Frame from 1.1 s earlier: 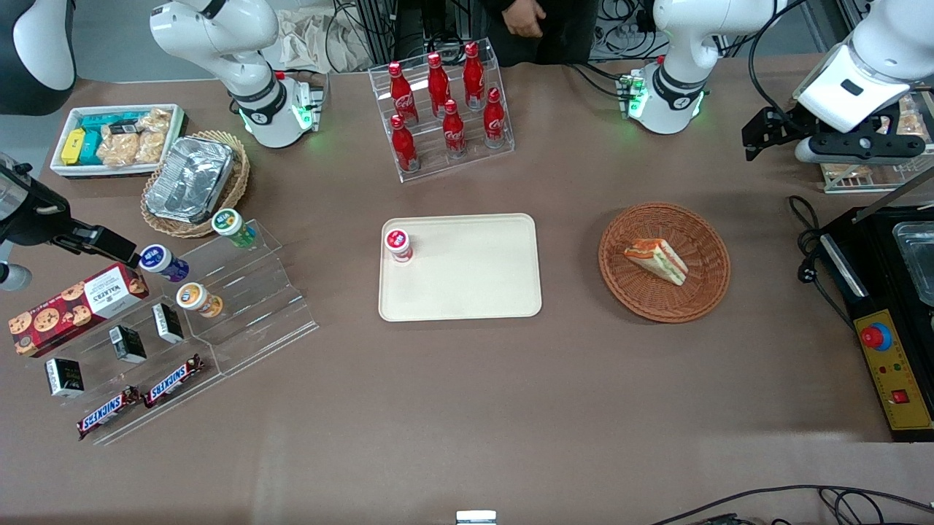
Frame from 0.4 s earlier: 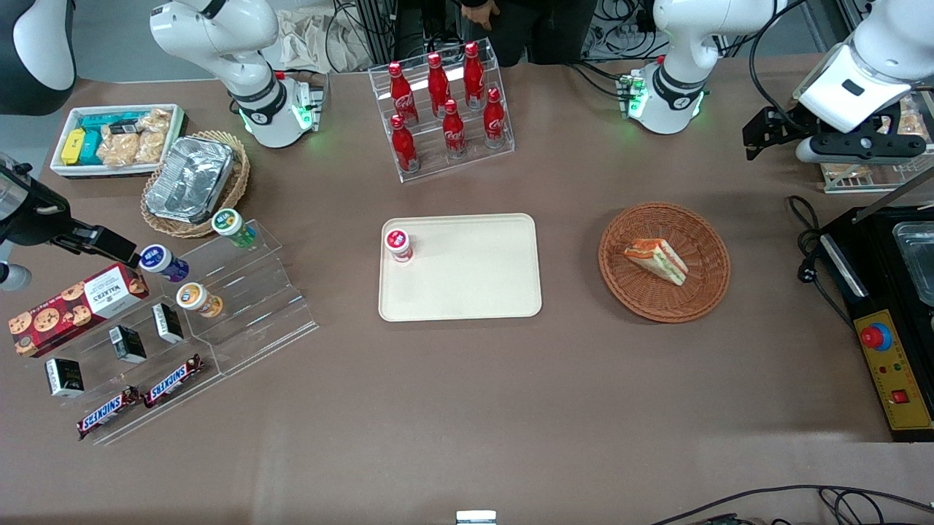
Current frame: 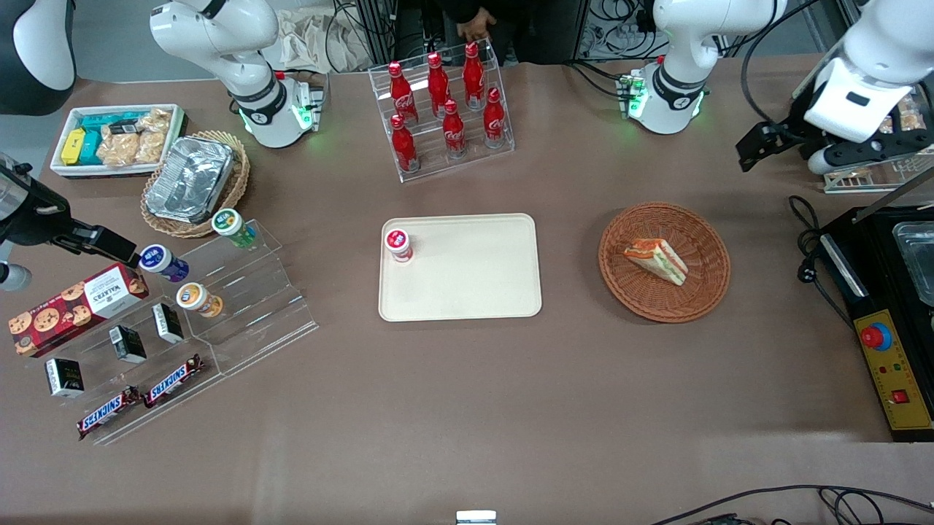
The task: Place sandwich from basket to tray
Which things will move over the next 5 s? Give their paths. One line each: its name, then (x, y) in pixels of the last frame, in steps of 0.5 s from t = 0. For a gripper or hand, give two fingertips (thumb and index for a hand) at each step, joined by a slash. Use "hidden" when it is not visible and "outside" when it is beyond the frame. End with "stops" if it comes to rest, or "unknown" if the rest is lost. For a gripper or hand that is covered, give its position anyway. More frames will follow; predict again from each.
wrapped triangular sandwich: (658, 260) (658, 260) (658, 260) (658, 260) (658, 260) (658, 260) (658, 260) (658, 260) (672, 257) (651, 249) (599, 238)
person's hand: (493, 23)/(486, 38) (447, 37)/(440, 49) (427, 46)/(421, 55) stops
gripper: (745, 167)/(800, 156) (702, 185)/(746, 159) (681, 224)/(715, 197) (667, 240)/(695, 213) (652, 255)/(676, 226) (648, 262)/(670, 232) (646, 264)/(667, 235) (648, 260)/(661, 242) (659, 260)/(667, 250) (680, 232)/(688, 227) (613, 217)/(622, 215)

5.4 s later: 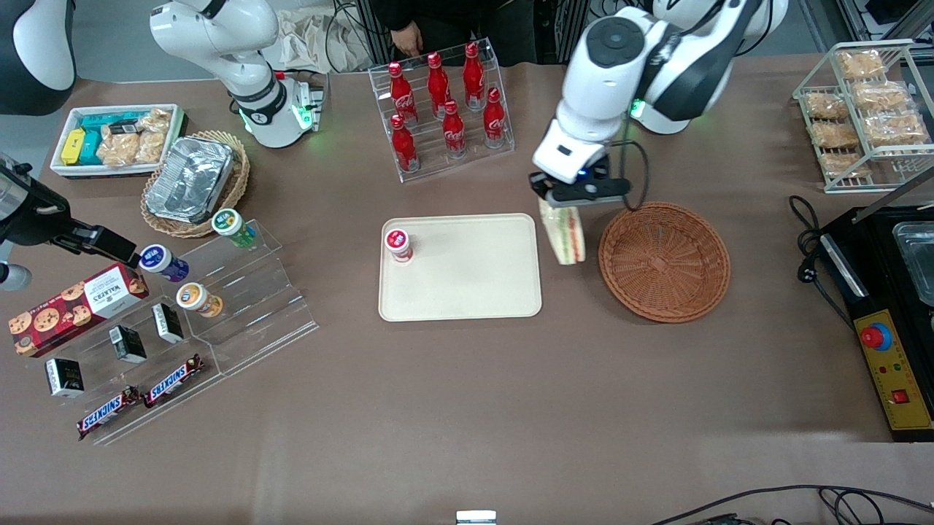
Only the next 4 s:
wrapped triangular sandwich: (562, 230) (548, 237) (535, 244) (523, 250) stops
person's hand: (420, 44)/(414, 54) (421, 44)/(415, 54) (422, 44)/(417, 54) (424, 44)/(418, 54) (429, 42)/(422, 53) (442, 37)/(435, 48) (477, 27)/(471, 37) (533, 18)/(526, 27) (537, 19)/(530, 31)
gripper: (555, 208)/(565, 207) (539, 222)/(548, 222) (529, 230)/(538, 231) (518, 230)/(526, 231) (517, 236)/(524, 237) (501, 240)/(533, 242) (527, 250)/(574, 246) (613, 247)/(667, 241) (680, 234)/(738, 231)

